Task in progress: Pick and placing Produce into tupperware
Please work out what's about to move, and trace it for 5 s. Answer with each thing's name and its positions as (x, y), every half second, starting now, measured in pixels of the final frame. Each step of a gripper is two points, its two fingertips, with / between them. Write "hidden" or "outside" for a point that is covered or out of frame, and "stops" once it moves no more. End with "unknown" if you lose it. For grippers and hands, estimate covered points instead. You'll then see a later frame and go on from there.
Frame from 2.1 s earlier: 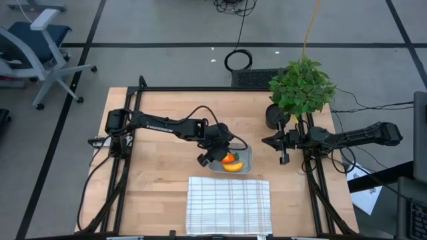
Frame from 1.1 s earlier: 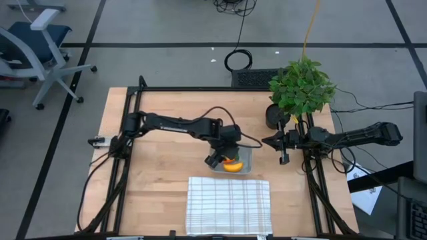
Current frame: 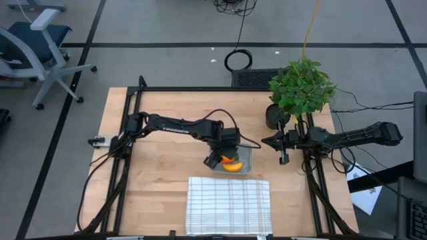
robot's left gripper: (227, 152)/(223, 159) (228, 153)/(223, 161) (228, 154)/(223, 162) (227, 154)/(222, 162) (227, 154)/(222, 162) (227, 155)/(222, 163) (227, 155)/(221, 164) (220, 150)/(215, 157) (203, 143)/(203, 143) (196, 132)/(196, 132) (181, 125)/(181, 125)

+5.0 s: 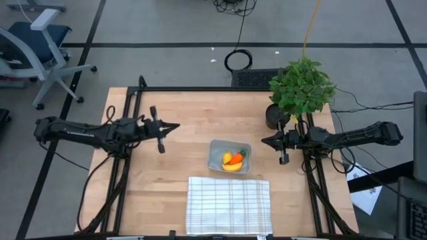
robot's left gripper: (181, 125)/(181, 125) (177, 132)/(177, 132) (176, 134)/(176, 134) (175, 129)/(175, 129) stops

